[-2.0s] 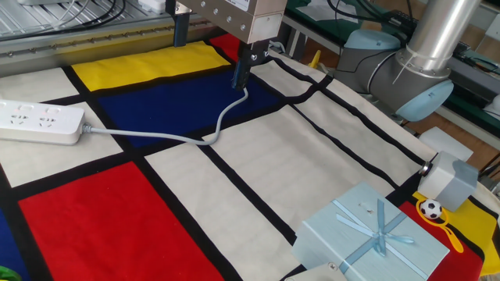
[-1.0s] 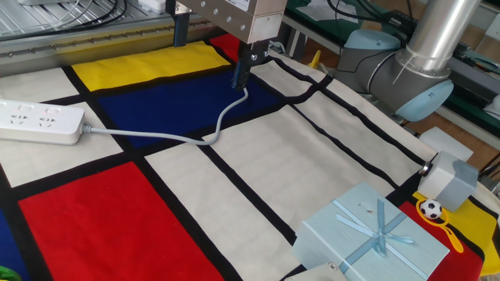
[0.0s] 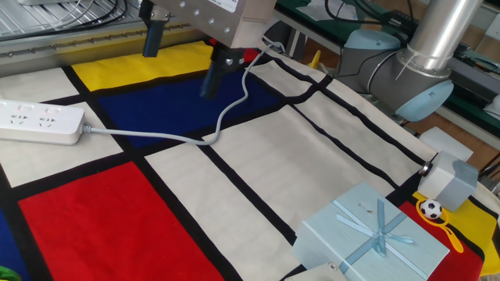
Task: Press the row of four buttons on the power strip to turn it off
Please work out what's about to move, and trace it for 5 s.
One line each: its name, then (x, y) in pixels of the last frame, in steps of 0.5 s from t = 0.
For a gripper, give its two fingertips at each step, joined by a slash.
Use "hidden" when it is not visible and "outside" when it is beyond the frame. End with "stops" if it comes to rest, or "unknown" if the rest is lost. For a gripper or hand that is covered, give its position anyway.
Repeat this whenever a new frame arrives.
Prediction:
gripper: (180, 77)/(176, 74) (168, 80)/(163, 77) (172, 85)/(168, 82) (179, 84)/(175, 81) (182, 86)/(178, 83) (194, 94)/(190, 91) (200, 99)/(196, 97) (207, 104)/(203, 102) (212, 109)/(208, 106) (205, 107)/(200, 105) (216, 107)/(211, 105)

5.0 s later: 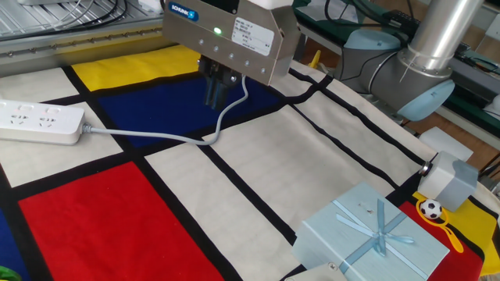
gripper: (216, 107)/(212, 104) (203, 105)/(191, 100) (137, 90)/(124, 85) (84, 88)/(72, 83) (72, 91)/(47, 80) (64, 92)/(42, 80) (58, 88)/(35, 77) (41, 74)/(2, 60) (28, 78)/outside (49, 94)/(10, 82) (70, 106)/(34, 94)

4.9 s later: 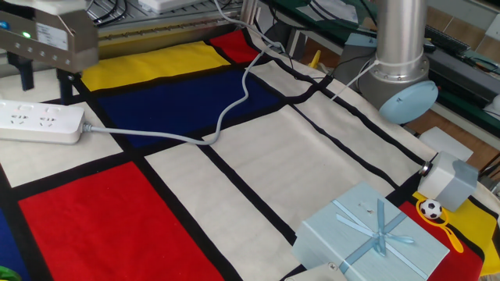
gripper: (67, 104)/(31, 92) (72, 109)/(37, 97) (77, 109)/(42, 98) (79, 112)/(45, 101) (80, 118)/(46, 107) (86, 118)/(53, 108) (85, 120)/(53, 109) (84, 123)/(52, 112) stops

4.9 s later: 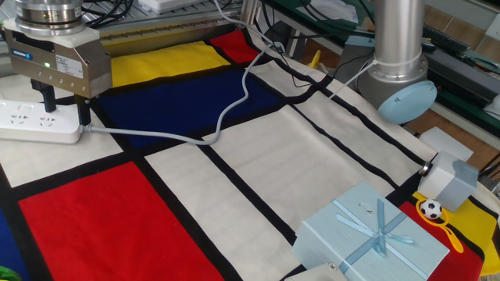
gripper: (85, 124)/(53, 113) (86, 125)/(55, 114) (83, 126)/(51, 114) (81, 123)/(51, 112) (80, 124)/(50, 112) (80, 125)/(51, 114) (82, 125)/(52, 113) (83, 126)/(54, 114) (85, 124)/(56, 112) (83, 123)/(54, 111) (74, 119)/(45, 107)

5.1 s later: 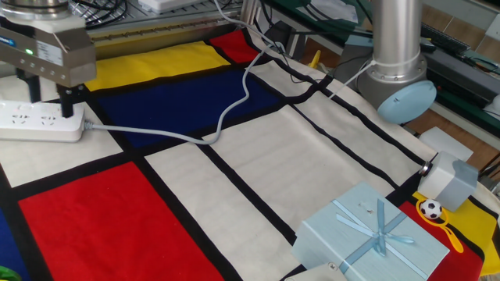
gripper: (68, 117)/(38, 104) (54, 117)/(13, 101) (54, 119)/(14, 103) (57, 121)/(17, 106) (60, 122)/(21, 107) (61, 125)/(22, 110) (62, 126)/(23, 111) (63, 124)/(24, 109) (54, 117)/(14, 102) (39, 115)/outside (34, 116)/outside

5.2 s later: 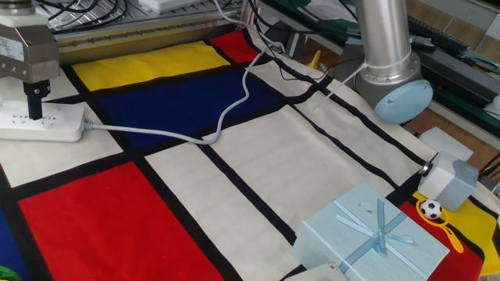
gripper: (34, 118)/outside (34, 123)/outside (34, 124)/outside (33, 117)/outside (20, 115)/outside (8, 114)/outside (4, 117)/outside (6, 119)/outside (8, 120)/outside (7, 117)/outside outside

